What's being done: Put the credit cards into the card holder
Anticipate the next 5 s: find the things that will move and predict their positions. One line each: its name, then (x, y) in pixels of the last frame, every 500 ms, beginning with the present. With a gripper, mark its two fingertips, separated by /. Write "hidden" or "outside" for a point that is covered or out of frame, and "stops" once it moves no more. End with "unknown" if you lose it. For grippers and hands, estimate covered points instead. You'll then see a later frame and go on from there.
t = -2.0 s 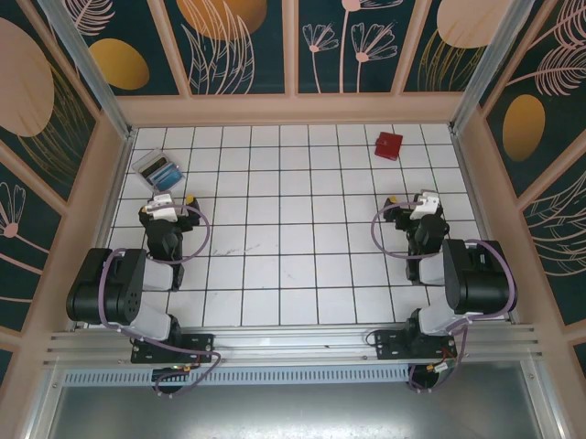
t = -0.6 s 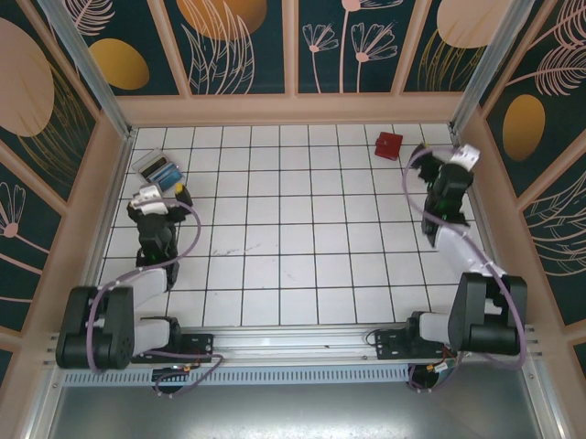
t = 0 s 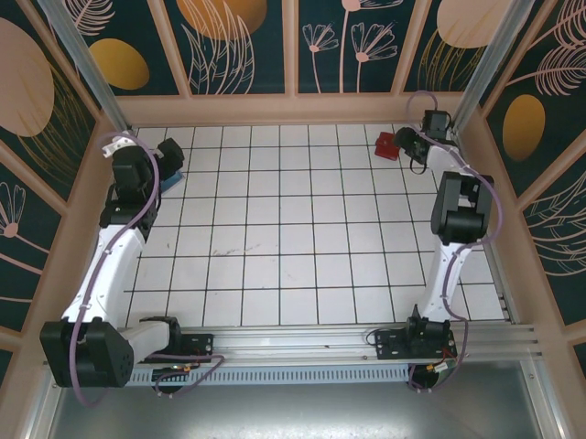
red card holder: (388, 145) (388, 145) (376, 150) (309, 201) (294, 235) (287, 249) stops
clear plastic box of cards: (157, 172) (157, 172) (157, 172) (157, 172) (157, 172) (157, 172) (157, 172) (161, 174) (192, 189) (244, 208) (256, 214)
robot's left gripper: (138, 164)/(168, 145) (162, 183)/(188, 166) (172, 189)/(196, 171) (175, 194)/(197, 172) (144, 147)/(166, 123) (121, 158)/(144, 138) (115, 170)/(138, 152) (138, 177)/(153, 161) (169, 196)/(179, 179) (229, 217)/(240, 197) (232, 200)/(244, 177)
robot's right gripper: (399, 139)/(414, 149) (389, 143)/(398, 152) (384, 153)/(384, 154) (320, 199)/(320, 199) (300, 230)/(312, 230) (307, 220)/(322, 218) (299, 211)/(315, 209) (295, 209)/(311, 207) (290, 209)/(305, 207) (276, 203)/(292, 204) (270, 194)/(283, 195)

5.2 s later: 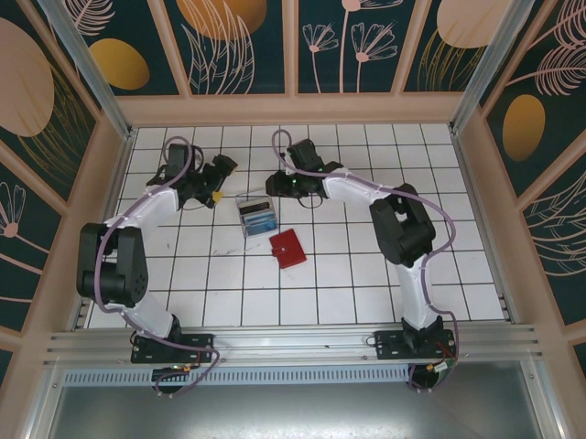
red card holder: (287, 249) (287, 249) (287, 249) (287, 249) (287, 249) (286, 246) (284, 241) (285, 238) (290, 237) (295, 236) (299, 225)
clear plastic box of cards: (256, 215) (255, 209) (275, 199) (301, 196) (309, 197) stops
robot's left gripper: (222, 193)/(235, 169) (211, 203)/(227, 181) (214, 201)/(232, 181) (241, 212)/(261, 199) (252, 244)/(269, 235) (260, 249)/(270, 244) (260, 238)/(271, 233) (258, 199)/(268, 197) (278, 220)/(287, 233) (294, 241)/(295, 245) (301, 223)/(302, 224)
robot's right gripper: (269, 190)/(279, 190) (268, 188)/(270, 189) (296, 187)/(296, 187) (327, 200)/(327, 200) (331, 205)/(338, 217) (298, 250)/(311, 251) (292, 253)/(293, 253) (303, 233)/(303, 233) (314, 240)/(314, 239) (310, 242)/(310, 241) (316, 224)/(327, 212)

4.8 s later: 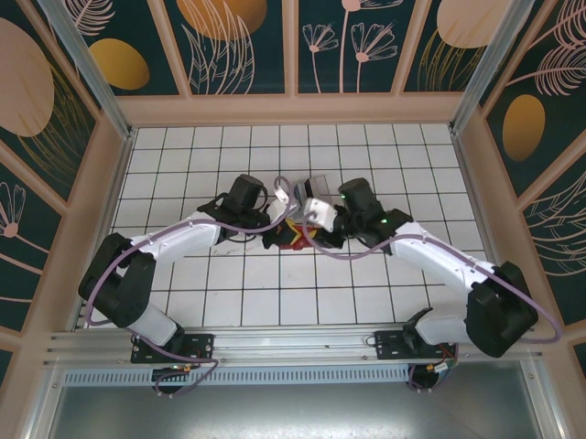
red card holder: (298, 236) (302, 209) (299, 197) (294, 197) (292, 203) (300, 230) (305, 238) (298, 237) (292, 236) stops
robot's left gripper: (298, 233)/(299, 235) (297, 207)/(299, 208) (293, 196)/(295, 196) (290, 195)/(292, 195) (286, 203)/(288, 202) (272, 222)/(280, 215) (278, 225)/(289, 219) (284, 239)/(294, 233) (285, 238)/(295, 233) (282, 240)/(293, 235) (281, 237)/(287, 235)
robot's right gripper: (310, 236)/(313, 223) (316, 211)/(328, 210) (306, 197)/(312, 209) (296, 193)/(301, 205) (301, 204)/(301, 204) (315, 221)/(315, 221) (321, 228)/(321, 228) (305, 220)/(305, 220) (300, 220)/(300, 221) (295, 210)/(295, 211) (300, 211)/(301, 211)

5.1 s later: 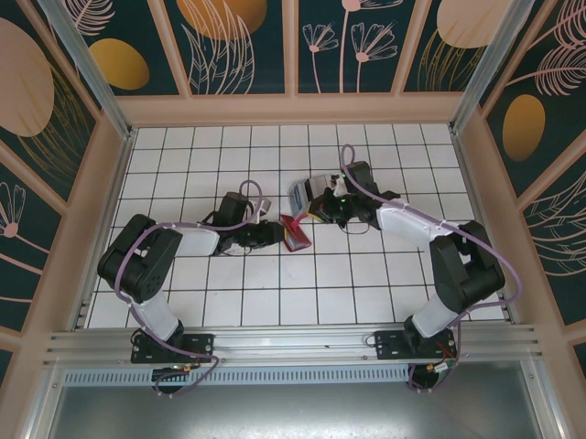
red card holder: (295, 233) (299, 236) (304, 237) (309, 238) (313, 239) (308, 233) stops
robot's right gripper: (308, 212)/(308, 212) (337, 232)/(337, 232) (349, 241)/(349, 241) (355, 248)/(355, 248) (354, 246)/(355, 246) (356, 229)/(364, 233) (301, 226)/(318, 232) (295, 234)/(313, 242) (291, 233)/(308, 239) stops

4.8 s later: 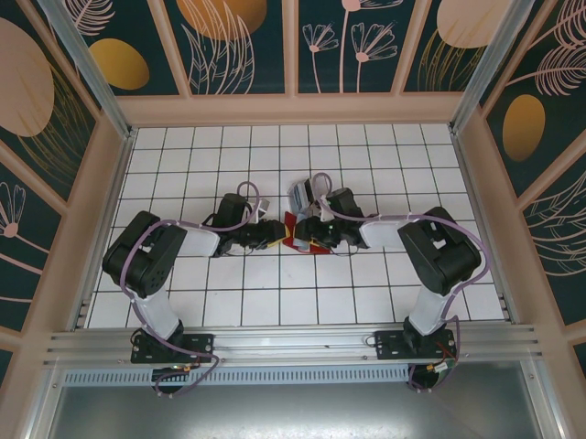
red card holder: (307, 234) (303, 237) (300, 239) (299, 239) (298, 240) (295, 241) stops
robot's right gripper: (294, 235)/(305, 239) (293, 239)/(302, 242) (293, 241)/(299, 244) (293, 241)/(298, 243) (292, 243)/(297, 244) (291, 243)/(296, 245) (290, 244)/(294, 245) (290, 244)/(293, 245) (294, 241)/(301, 243) (301, 242)/(311, 246) (310, 217)/(320, 219)

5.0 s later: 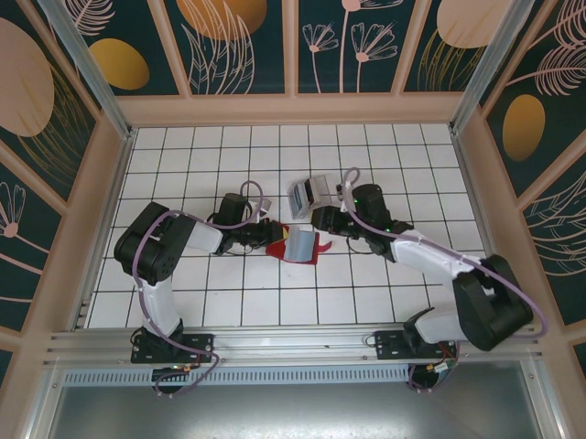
robot's left gripper: (285, 236)/(287, 235) (281, 233)/(287, 229) (276, 231)/(283, 227) (274, 233)/(275, 232) stops
robot's right gripper: (311, 217)/(320, 219) (296, 240)/(304, 243) (282, 239)/(285, 240) (283, 226)/(292, 227) (306, 177)/(324, 176) (306, 189)/(321, 190) (299, 190)/(312, 191) (304, 193)/(308, 194) (304, 191)/(306, 191) (306, 190)/(306, 190) (302, 188)/(311, 190)

